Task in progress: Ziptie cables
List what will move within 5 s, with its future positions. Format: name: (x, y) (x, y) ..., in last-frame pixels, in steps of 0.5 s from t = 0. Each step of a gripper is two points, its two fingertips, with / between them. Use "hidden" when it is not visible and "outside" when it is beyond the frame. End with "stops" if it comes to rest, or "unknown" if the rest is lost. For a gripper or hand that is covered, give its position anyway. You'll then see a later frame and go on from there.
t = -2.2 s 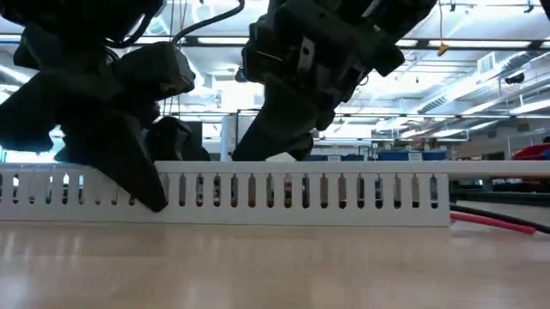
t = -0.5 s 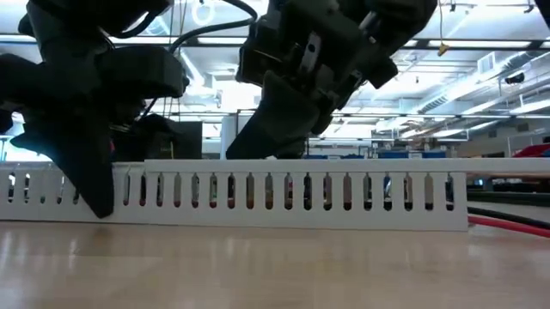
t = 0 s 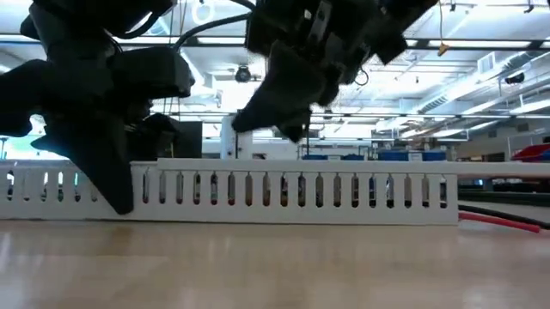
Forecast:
white slotted cable duct: (211, 193) (198, 192) (199, 193) (201, 194) (202, 195) (202, 195) (202, 195) (201, 196) (195, 196) stops
long white duct cover: (412, 167) (400, 168) (385, 168) (369, 167) (363, 167) (363, 167) (363, 167) (363, 167) (353, 167) stops
red cable: (263, 202) (243, 201) (249, 202) (254, 204) (256, 204) (256, 204) (257, 204) (257, 205) (251, 206) stops
black cable: (250, 198) (232, 197) (237, 198) (241, 200) (243, 200) (243, 200) (244, 200) (244, 201) (238, 202) stops
left gripper: (125, 214)/(174, 197) (130, 213)/(174, 197) (123, 204)/(168, 190) (115, 194)/(162, 183) (93, 164)/(137, 162) (80, 134)/(119, 144) (91, 133)/(128, 148) (85, 158)/(137, 166) (84, 167)/(136, 171) (81, 144)/(135, 159) (68, 175)/(119, 175)
right gripper: (235, 130)/(295, 142) (278, 159)/(328, 143) (256, 158)/(314, 150) (235, 158)/(300, 158) (227, 158)/(294, 160) (227, 158)/(294, 160) (226, 158)/(293, 160) (227, 158)/(292, 161) (228, 157)/(292, 161) stops

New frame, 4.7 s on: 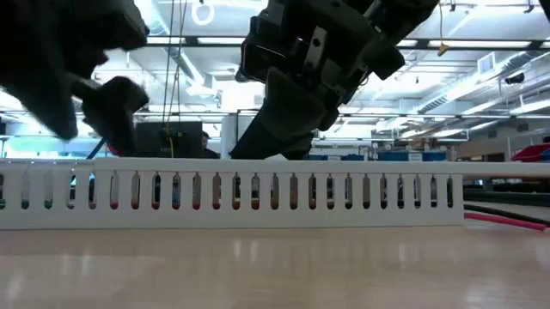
long white duct cover: (353, 167) (354, 167) (352, 166) (327, 166) (322, 166) (322, 166) (312, 166) (304, 166) stops
left gripper: (70, 139)/(129, 157) (66, 199)/(112, 187) (66, 221)/(117, 200) (79, 214)/(123, 197) (82, 212)/(125, 197) (82, 212)/(125, 197) (80, 212)/(124, 196) (71, 204)/(117, 190) (42, 201)/(96, 188) (12, 217)/(75, 198) (15, 217)/(73, 198)
right gripper: (232, 158)/(295, 161) (232, 158)/(295, 161) (230, 158)/(293, 162) (217, 158)/(284, 163) (223, 146)/(286, 155) (254, 147)/(307, 151) (241, 155)/(298, 158) (222, 157)/(286, 163) (223, 157)/(287, 163) (222, 157)/(286, 163) (218, 148)/(283, 157)

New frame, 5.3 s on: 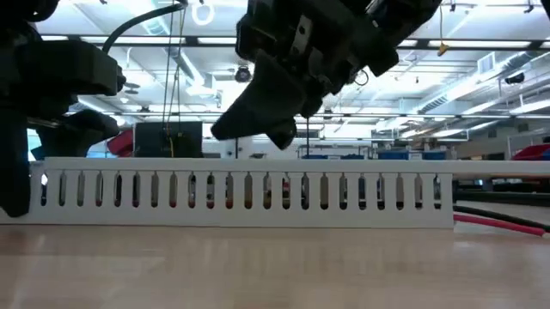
white slotted cable duct: (197, 195) (196, 195) (195, 195) (195, 195) (194, 195) (196, 195) (193, 195) (186, 195) (192, 195) (203, 196) (220, 197)
long white duct cover: (302, 166) (296, 166) (275, 166) (274, 166) (273, 166) (276, 166) (269, 166) (253, 166) (260, 166) (272, 165) (293, 164)
red cable: (253, 205) (250, 205) (249, 205) (248, 205) (248, 205) (251, 205) (248, 205) (242, 205) (250, 206) (264, 207) (284, 208)
black cable: (240, 201) (237, 201) (236, 201) (235, 201) (235, 201) (238, 201) (235, 201) (229, 201) (238, 201) (251, 202) (271, 204)
left gripper: (17, 216)/(73, 197) (19, 216)/(74, 197) (14, 215)/(73, 196) (2, 212)/(67, 194) (0, 216)/(47, 198) (0, 216)/(38, 198) (0, 216)/(32, 199) (0, 216)/(26, 199) (0, 215)/(34, 198) (0, 213)/(40, 196) (0, 210)/(45, 194)
right gripper: (214, 135)/(282, 149) (225, 156)/(293, 158) (202, 157)/(273, 164) (203, 157)/(274, 164) (203, 157)/(274, 164) (191, 134)/(266, 155) (172, 132)/(250, 155) (155, 154)/(232, 167) (148, 154)/(226, 167) stops

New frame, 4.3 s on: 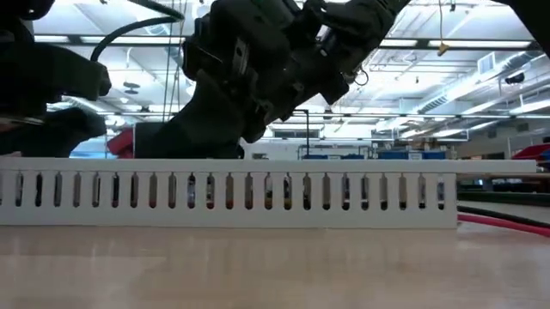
white slotted cable duct: (196, 196) (213, 197) (230, 197) (243, 198) (235, 196) (225, 196) (210, 195) (209, 195) (237, 197) (243, 198) (250, 198)
long white duct cover: (264, 166) (284, 164) (305, 163) (322, 162) (306, 163) (295, 164) (284, 165) (283, 165) (316, 162) (324, 161) (331, 160)
red cable: (255, 206) (276, 208) (297, 209) (313, 211) (299, 208) (288, 207) (270, 206) (269, 206) (305, 209) (313, 210) (320, 211)
black cable: (242, 202) (263, 203) (284, 205) (300, 207) (286, 204) (275, 203) (257, 202) (256, 202) (292, 205) (300, 206) (307, 206)
left gripper: (0, 215)/(39, 197) (0, 212)/(43, 195) (0, 209)/(47, 192) (0, 208)/(47, 192) (0, 206)/(49, 192) (0, 205)/(47, 192) (0, 206)/(45, 192) (0, 187)/(58, 176) (0, 193)/(26, 181) (0, 199)/(21, 185) (0, 204)/(16, 188)
right gripper: (144, 154)/(222, 167) (146, 154)/(225, 165) (148, 153)/(229, 163) (145, 151)/(226, 162) (161, 149)/(238, 160) (161, 149)/(241, 159) (148, 154)/(219, 168) (148, 154)/(219, 168) (138, 151)/(219, 166) (135, 140)/(218, 161) (132, 128)/(218, 156)

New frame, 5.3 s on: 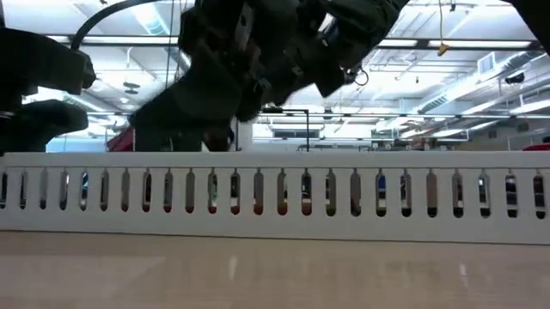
white slotted cable duct: (253, 198) (220, 195) (191, 193) (180, 194) (184, 192) (185, 191) (180, 193) stops
long white duct cover: (335, 160) (299, 162) (261, 163) (223, 165) (224, 163) (224, 162) (207, 163) (189, 164) stops
red cable: (325, 211) (282, 207) (245, 204) (236, 205) (240, 203) (241, 203) (237, 204) stops
black cable: (312, 207) (269, 203) (232, 199) (223, 201) (227, 199) (228, 198) (224, 200) stops
left gripper: (0, 208)/(13, 191) (0, 209)/(11, 192) (0, 211)/(9, 194) (0, 213)/(5, 195) (0, 210)/(8, 194) (0, 209)/(10, 193) (0, 211)/(6, 194) stops
right gripper: (131, 121)/(217, 153) (183, 136)/(256, 145) (214, 149)/(278, 142) (167, 151)/(243, 159) (158, 127)/(236, 144) (213, 132)/(275, 134) (222, 150)/(282, 147) (191, 153)/(262, 159) (188, 153)/(260, 158) (194, 154)/(265, 156) (199, 155)/(270, 155)

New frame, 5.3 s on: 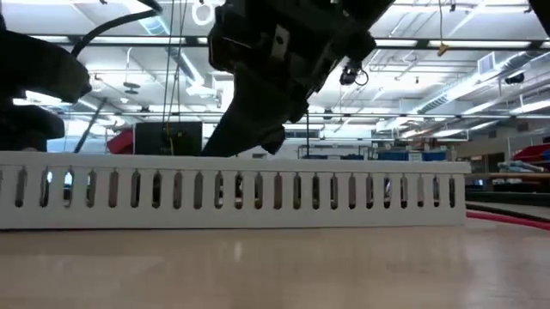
white slotted cable duct: (180, 193) (178, 193) (176, 192) (181, 192) (255, 195) (275, 198) (275, 198) (276, 197) (278, 193) stops
long white duct cover: (186, 163) (182, 163) (178, 162) (181, 162) (255, 158) (275, 160) (275, 160) (276, 161) (278, 168) stops
red cable: (237, 205) (235, 205) (234, 204) (239, 204) (322, 209) (344, 212) (344, 212) (341, 210) (327, 203) (312, 199) (309, 198)
black cable: (224, 201) (223, 200) (221, 200) (226, 200) (310, 204) (331, 208) (331, 208) (328, 206) (311, 199) (294, 197) (291, 197)
left gripper: (0, 212)/(5, 195) (0, 212)/(7, 195) (0, 212)/(8, 195) (0, 211)/(12, 194) (3, 170)/(66, 159) (3, 127)/(68, 118) (0, 89)/(31, 77) (18, 124)/(53, 112) (106, 210)/(139, 193) (167, 179)/(181, 170) (197, 89)/(194, 86)
right gripper: (203, 155)/(272, 154) (194, 149)/(267, 150) (185, 142)/(262, 146) (205, 4)/(269, 54) (288, 0)/(323, 17) (319, 24)/(354, 42) (329, 64)/(376, 91) (339, 167)/(382, 149) (351, 217)/(360, 194) (330, 186)/(338, 172) (330, 95)/(344, 88)

